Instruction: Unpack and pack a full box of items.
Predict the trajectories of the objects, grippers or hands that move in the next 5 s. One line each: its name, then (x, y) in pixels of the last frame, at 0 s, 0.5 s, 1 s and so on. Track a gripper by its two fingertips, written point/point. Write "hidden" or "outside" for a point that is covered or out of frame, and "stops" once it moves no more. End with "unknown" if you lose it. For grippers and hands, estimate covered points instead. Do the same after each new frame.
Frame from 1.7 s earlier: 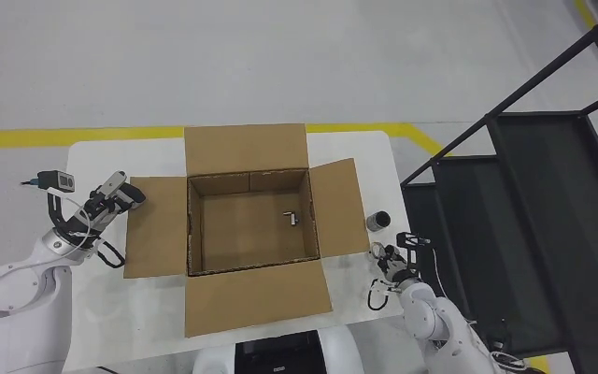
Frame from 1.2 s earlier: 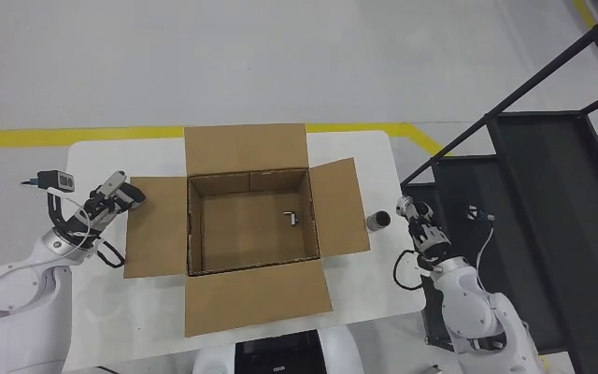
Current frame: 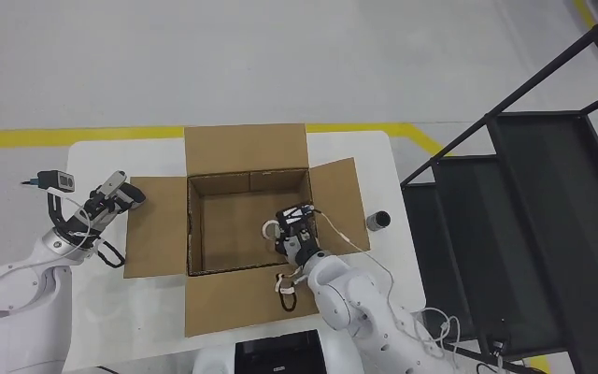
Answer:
small silver ring: (272, 230) (279, 211) stops
dark hollow metal cylinder: (378, 222) (378, 222) (378, 222) (378, 222) (378, 222) (378, 221) (378, 218) (403, 184) (347, 178) (276, 218) (276, 215)
robot's right gripper: (273, 226)/(281, 223) (265, 223)/(309, 206) (392, 175)/(430, 188) (382, 201)/(428, 210) (362, 210)/(407, 215) (355, 214)/(398, 218) (366, 210)/(383, 212) (396, 179)/(414, 182) (328, 176)/(349, 169) (263, 218)/(282, 206) (263, 217)/(282, 205)

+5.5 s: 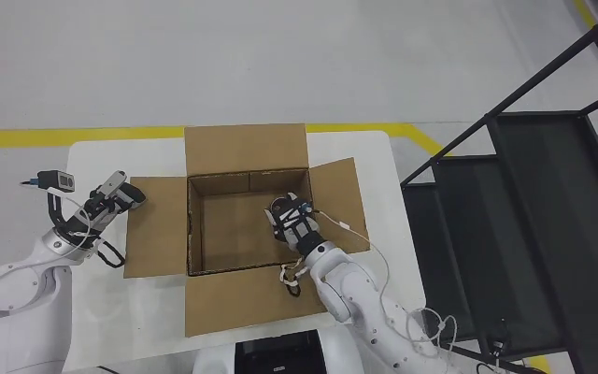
dark hollow metal cylinder: (279, 209) (265, 209) (249, 208) stops
robot's left gripper: (141, 185)/(120, 174) (141, 185)/(120, 174) (141, 185)/(120, 174) (141, 185)/(120, 174) (141, 185)/(120, 174) (141, 185)/(120, 174) (144, 189)/(125, 178) (109, 190)/(91, 180) (109, 190)/(92, 180) (130, 194)/(136, 188) (138, 191)/(127, 181)
robot's right gripper: (266, 210)/(284, 198) (251, 202)/(266, 189) (232, 207)/(243, 192) (233, 208)/(244, 193) (226, 222)/(254, 180) (218, 239)/(247, 194) (257, 221)/(279, 196) (283, 224)/(308, 201) (284, 223)/(308, 200) (371, 183)/(383, 191) (344, 205)/(342, 222)

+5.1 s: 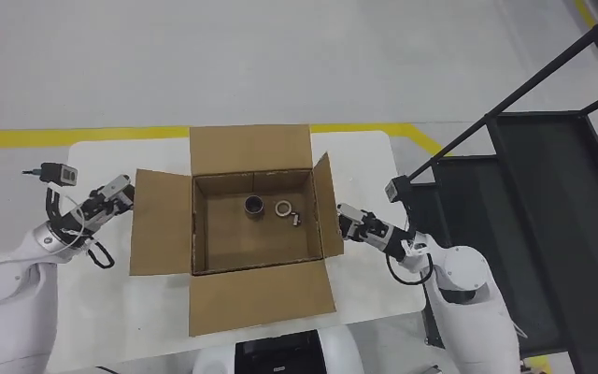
brown cardboard box: (254, 224) (257, 225) (257, 225) (257, 225) (257, 225) (257, 225) (253, 210) (252, 205) stops
robot's left gripper: (143, 188)/(124, 178) (197, 185)/(172, 175) (223, 205)/(214, 196) (227, 206)/(219, 205) (194, 195)/(164, 191) (155, 182)/(116, 181) (151, 184)/(112, 183) (160, 189)/(124, 189) (198, 213)/(170, 222) (206, 224)/(207, 244) (200, 229)/(198, 244)
robot's right gripper: (340, 206)/(335, 223) (309, 218)/(306, 233) (280, 235)/(292, 245) (268, 244)/(284, 251) (315, 227)/(319, 243) (314, 292)/(332, 305) (312, 274)/(302, 302) (294, 226)/(285, 258) (283, 230)/(284, 251) (290, 215)/(288, 235) (315, 150)/(321, 166)

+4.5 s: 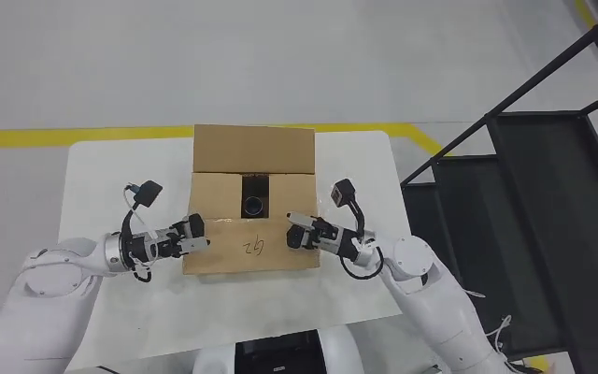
brown cardboard box: (252, 205) (252, 205) (252, 205) (247, 213) (247, 225) (246, 223) stops
robot's left gripper: (206, 224)/(207, 244) (200, 229)/(198, 244) (200, 229)/(198, 244) (200, 229)/(198, 244) (200, 224)/(198, 241) (198, 218)/(200, 231) (192, 202)/(186, 216) (196, 203)/(204, 209) stops
robot's right gripper: (290, 215)/(288, 235) (315, 150)/(321, 166) (299, 132)/(311, 150) (303, 126)/(304, 144) (297, 177)/(302, 188) (291, 199)/(303, 210) (284, 209)/(298, 218) (287, 206)/(300, 215) (334, 176)/(355, 177) (341, 200)/(367, 173) (344, 200)/(370, 170)

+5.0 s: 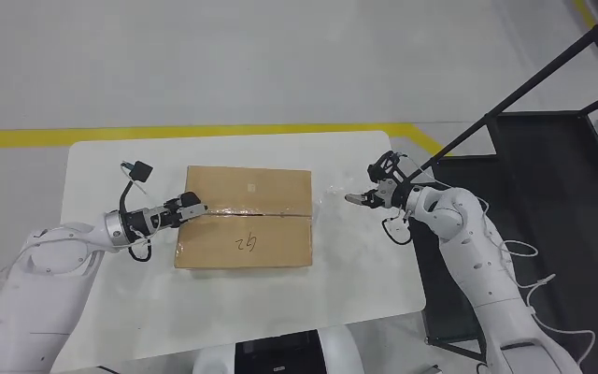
clear tape strip: (341, 185) (341, 185) (341, 185) (341, 185) (339, 187) (337, 188) (337, 189) (337, 189) (339, 188) (347, 181) (359, 171)
robot's right gripper: (344, 200)/(370, 170) (340, 197)/(368, 170) (339, 184)/(360, 169) (340, 182)/(359, 169) (347, 175)/(348, 174) (349, 168)/(350, 168) (341, 193)/(358, 163) (342, 188)/(350, 174) (346, 184)/(346, 183) (352, 166)/(352, 166) (374, 164)/(374, 164)

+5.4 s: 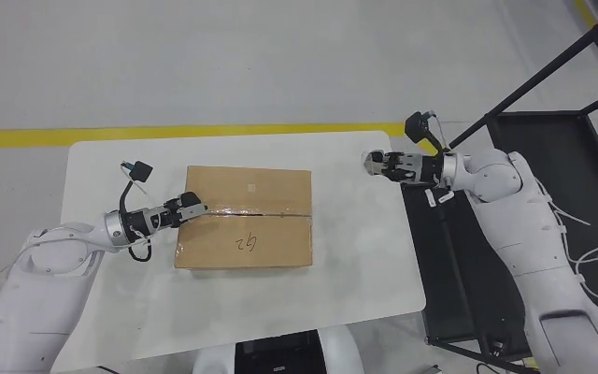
brown cardboard box: (244, 219) (244, 219) (243, 219) (243, 219) (258, 220) (274, 221) (286, 222) stops
clear tape strip: (369, 163) (342, 167) (316, 172) (289, 177) (284, 179) (279, 181) (273, 185) (261, 197) (259, 194) stops
robot's left gripper: (196, 202)/(205, 209) (196, 202)/(205, 209) (173, 195)/(182, 199) (180, 204)/(192, 207) (220, 209)/(233, 216) (226, 212)/(236, 218) (222, 215)/(230, 220) (210, 216)/(216, 219) (207, 217)/(213, 219) (197, 191)/(199, 198) (205, 203)/(205, 210)
robot's right gripper: (363, 165)/(363, 165) (349, 168)/(349, 168) (318, 170)/(318, 169) (287, 181)/(287, 181) (285, 172)/(285, 172) (280, 178)/(280, 177) (266, 189)/(266, 189) (255, 200)/(255, 199) (256, 198)/(256, 198) (258, 200)/(258, 200) (251, 189)/(251, 189)

